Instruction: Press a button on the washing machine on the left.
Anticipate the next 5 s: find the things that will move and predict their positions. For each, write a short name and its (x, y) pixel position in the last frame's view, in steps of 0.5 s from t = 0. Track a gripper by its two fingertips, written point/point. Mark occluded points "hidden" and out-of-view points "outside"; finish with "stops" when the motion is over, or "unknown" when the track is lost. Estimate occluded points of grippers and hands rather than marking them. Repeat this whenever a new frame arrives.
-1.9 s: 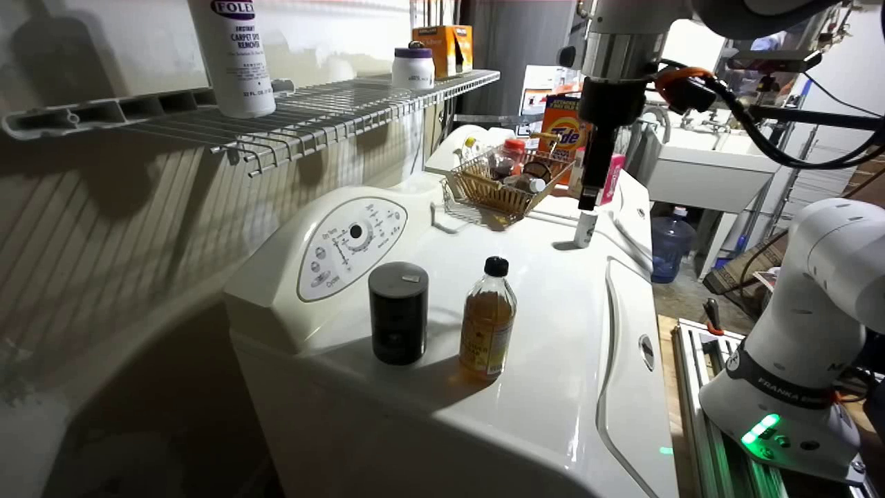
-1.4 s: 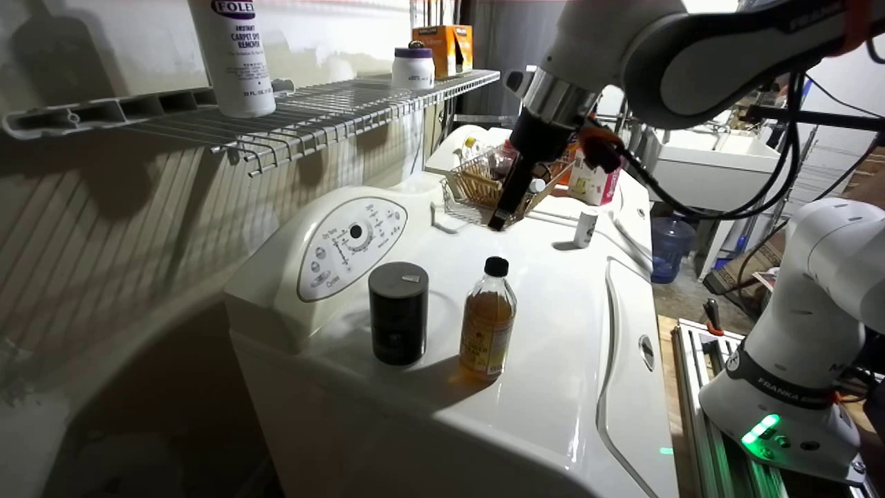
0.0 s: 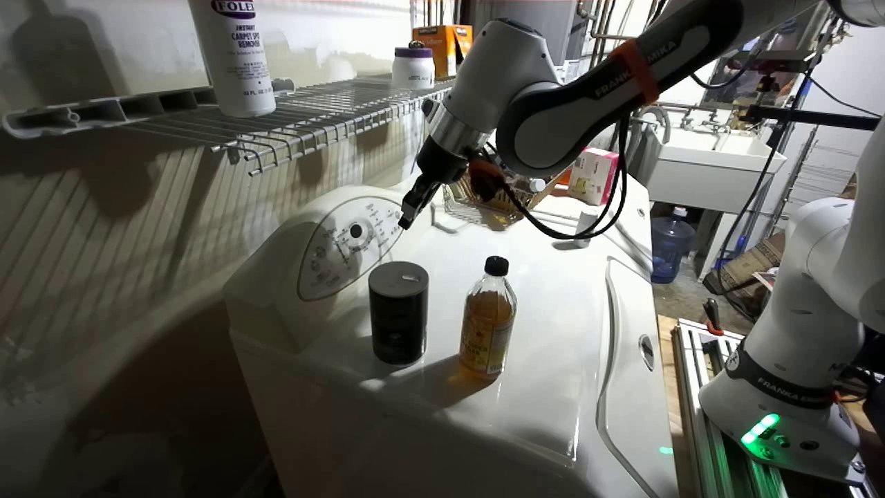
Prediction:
gripper: (405, 225)/(404, 225) (397, 231)/(397, 231) (379, 234)/(379, 234) stops

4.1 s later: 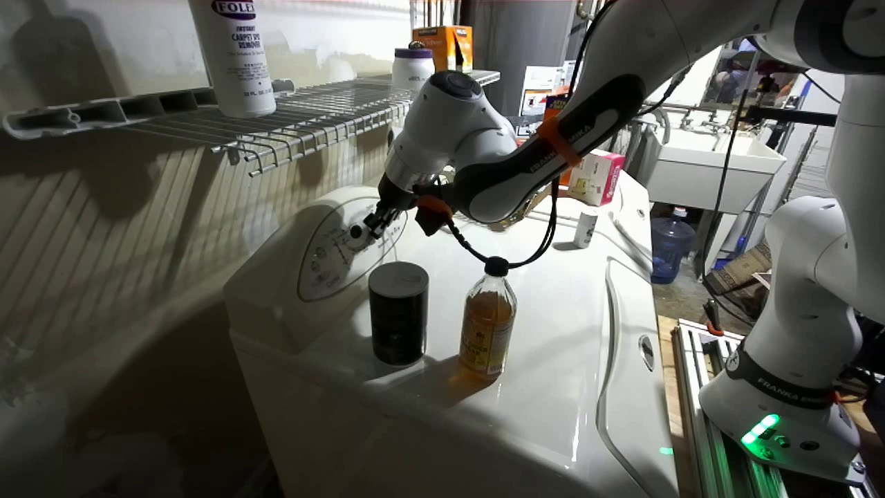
gripper: (377, 233)/(376, 233) (375, 234)/(375, 234) (376, 233)/(376, 234) (376, 233)/(376, 234) (375, 234)/(375, 234) (376, 233)/(376, 233) (372, 218)/(372, 218) (406, 217)/(406, 218) (455, 203)/(445, 215) (488, 175)/(473, 194) (488, 175)/(473, 195)

